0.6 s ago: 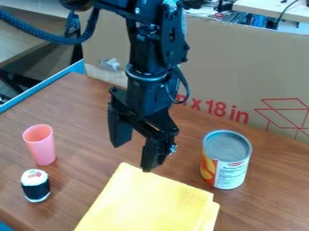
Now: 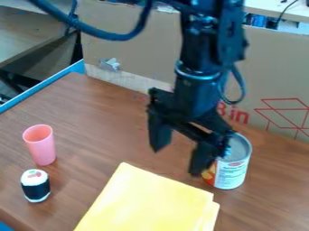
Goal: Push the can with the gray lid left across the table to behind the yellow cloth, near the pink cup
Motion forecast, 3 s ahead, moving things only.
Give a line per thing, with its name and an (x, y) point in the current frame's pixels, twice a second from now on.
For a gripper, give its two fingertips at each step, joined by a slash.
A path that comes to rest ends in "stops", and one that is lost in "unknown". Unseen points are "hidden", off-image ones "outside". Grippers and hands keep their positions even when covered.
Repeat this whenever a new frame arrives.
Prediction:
can with gray lid: (226, 160) (220, 157) (213, 155) (207, 153) (163, 134) (115, 117) (102, 112)
black robot gripper: (156, 150)/(193, 174) (178, 158)/(215, 182) (199, 166)/(236, 190) (221, 174)/(258, 198) (179, 156)/(211, 174) (125, 136)/(155, 150) (102, 123)/(132, 134)

